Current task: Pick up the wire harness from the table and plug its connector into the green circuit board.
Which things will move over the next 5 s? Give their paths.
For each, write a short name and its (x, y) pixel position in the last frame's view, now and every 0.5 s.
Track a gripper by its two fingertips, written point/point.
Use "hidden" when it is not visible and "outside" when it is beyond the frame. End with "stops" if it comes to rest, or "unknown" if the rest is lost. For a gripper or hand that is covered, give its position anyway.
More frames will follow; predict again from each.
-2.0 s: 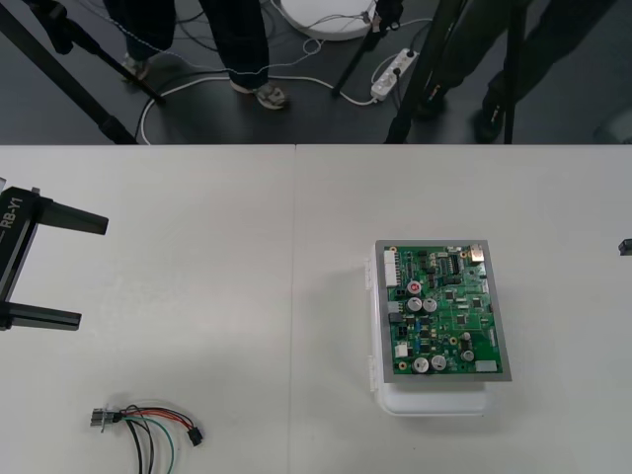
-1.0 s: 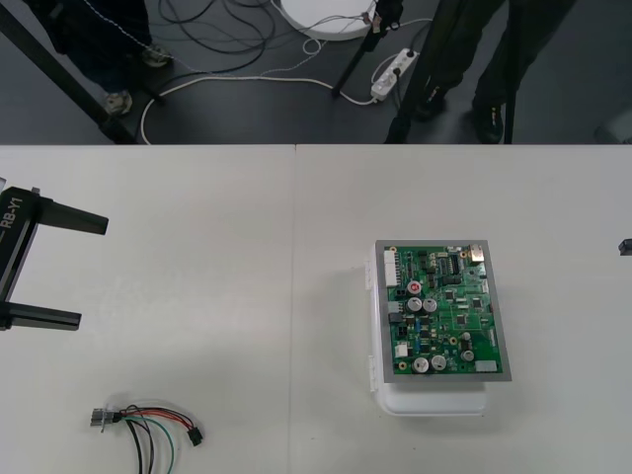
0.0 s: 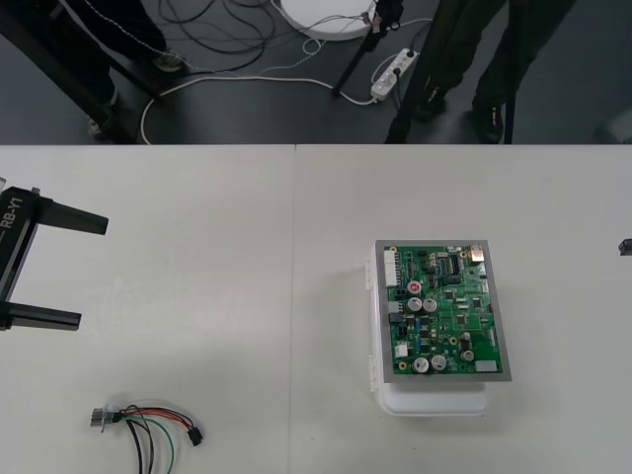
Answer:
left gripper: (107, 226)/(80, 322) (107, 233)/(80, 328) (107, 240)/(79, 335) (106, 252)/(78, 347) (102, 285)/(73, 382) (99, 319)/(68, 417) (91, 353)/(67, 442) (88, 367)/(70, 451) (82, 370)/(70, 446) (97, 377)/(85, 450) (100, 378)/(88, 451)
right gripper: (619, 248)/(630, 356) (616, 251)/(630, 359) (612, 254)/(630, 362) (607, 257)/(627, 365) (595, 262)/(611, 365) (583, 268)/(594, 366) (562, 271)/(575, 369) (553, 285)/(567, 386) (553, 286)/(564, 388) (541, 299)/(558, 400) (540, 299)/(561, 400)

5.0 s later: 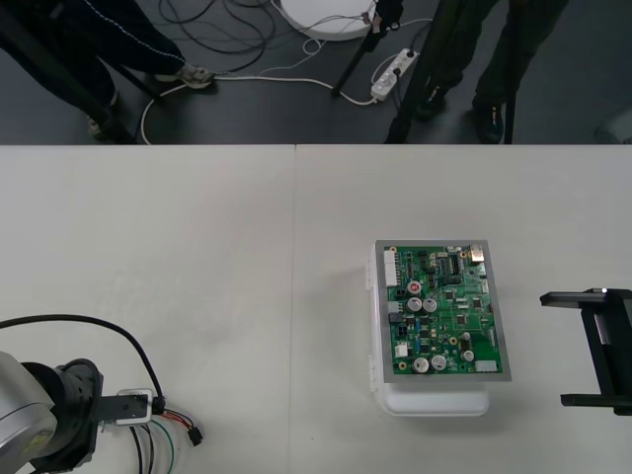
multicoloured wire harness: (145, 432) (145, 432) (145, 432) (145, 432) (145, 432) (145, 432) (145, 432) (144, 432) (141, 432) (149, 416) (175, 379)
left gripper: (100, 378)/(88, 451) (110, 380)/(100, 452) (110, 379)/(100, 451) (113, 381)/(102, 452) (116, 383)/(104, 452) (117, 385)/(104, 452) (116, 386)/(103, 451) (112, 404)/(106, 433) (110, 412)/(108, 422) (119, 397)/(118, 407) (143, 364)/(142, 374)

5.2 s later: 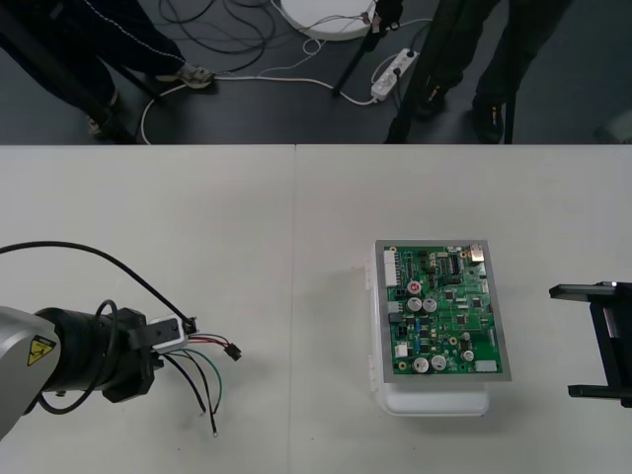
multicoloured wire harness: (185, 363) (226, 304) (267, 245) (304, 202) (343, 171) (378, 153) (384, 146) (390, 145) (395, 146) (402, 147) (407, 144)
left gripper: (153, 351)/(152, 360) (195, 297)/(196, 308) (236, 244)/(240, 255) (271, 196)/(277, 211) (308, 162)/(313, 177) (340, 145)/(346, 161) (345, 138)/(353, 153) (350, 136)/(357, 152) (354, 136)/(362, 152) (362, 137)/(370, 153) (367, 136)/(374, 151)
right gripper: (549, 292)/(568, 391) (549, 291)/(568, 390) (549, 289)/(569, 389) (536, 263)/(565, 357) (525, 221)/(553, 310) (522, 191)/(542, 268) (507, 166)/(512, 225) (513, 126)/(488, 167) (518, 112)/(484, 150) (518, 112)/(481, 146) (507, 106)/(465, 139)

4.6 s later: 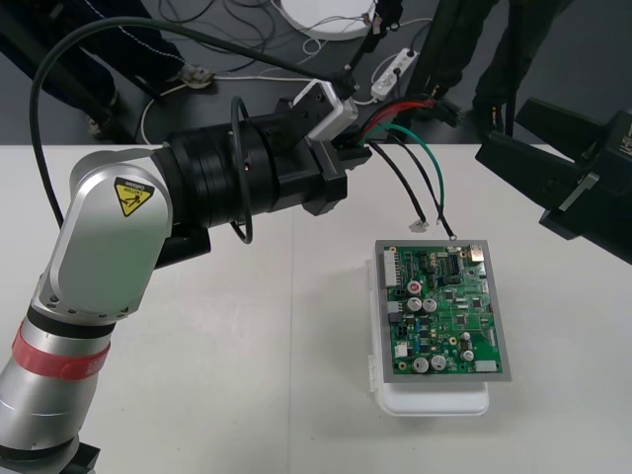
multicoloured wire harness: (404, 147) (408, 144) (412, 140) (415, 137) (415, 137) (415, 137) (415, 136) stops
left gripper: (363, 137)/(371, 153) (367, 136)/(375, 151) (371, 134)/(379, 149) (374, 132)/(382, 147) (374, 132)/(382, 147) (374, 132)/(382, 147) (374, 131)/(382, 146) stops
right gripper: (518, 113)/(480, 145) (504, 104)/(461, 137) (489, 96)/(443, 129) (475, 88)/(426, 120) (468, 78)/(416, 111) (464, 75)/(410, 107) (464, 80)/(411, 112) (472, 84)/(419, 115) (473, 81)/(420, 112) (472, 75)/(419, 106) (470, 71)/(421, 100)

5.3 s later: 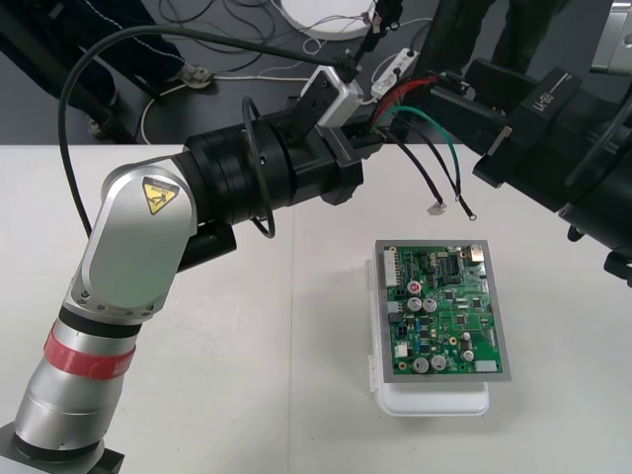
multicoloured wire harness: (415, 130) (415, 130) (419, 131) (419, 134) (432, 145) (482, 186) (524, 237) (553, 252) (520, 237) (487, 222) (461, 214)
left gripper: (374, 126)/(382, 142) (374, 126)/(382, 141) (368, 117)/(390, 147) (354, 101)/(399, 156) (347, 101)/(394, 164) (325, 109)/(360, 173) (328, 132)/(351, 211) (331, 135)/(344, 232) (349, 134)/(358, 234) (367, 133)/(372, 237) (381, 135)/(384, 241)
right gripper: (468, 71)/(425, 97) (454, 76)/(436, 88) (451, 77)/(438, 86) (451, 78)/(438, 87) (472, 84)/(461, 96) (543, 121)/(535, 135) (604, 180)/(599, 199) (630, 201)/(630, 219) (596, 194)/(593, 212) (559, 186)/(554, 206) (528, 182)/(520, 201)

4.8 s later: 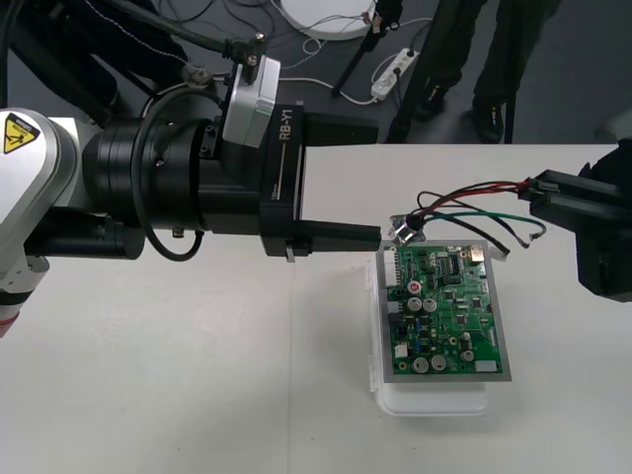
multicoloured wire harness: (467, 213) (451, 215) (423, 218) (398, 223) (382, 226) (373, 220) (375, 221) (378, 227) (377, 227) (376, 226) (371, 231)
left gripper: (377, 132)/(381, 238) (387, 139)/(389, 246) (391, 141)/(393, 248) (391, 140)/(393, 248) (391, 140)/(393, 248) (391, 141)/(393, 246) (392, 151)/(394, 232) (394, 177)/(393, 202) (394, 183)/(393, 197) (394, 183)/(393, 197) (388, 188)/(387, 202)
right gripper: (537, 182)/(530, 201) (513, 182)/(506, 201) (473, 186)/(467, 206) (441, 191)/(435, 211) (423, 193)/(418, 213) (415, 187)/(409, 206) (415, 186)/(409, 206) (415, 184)/(409, 205) (415, 177)/(408, 214) (417, 150)/(404, 246) (420, 144)/(405, 250)

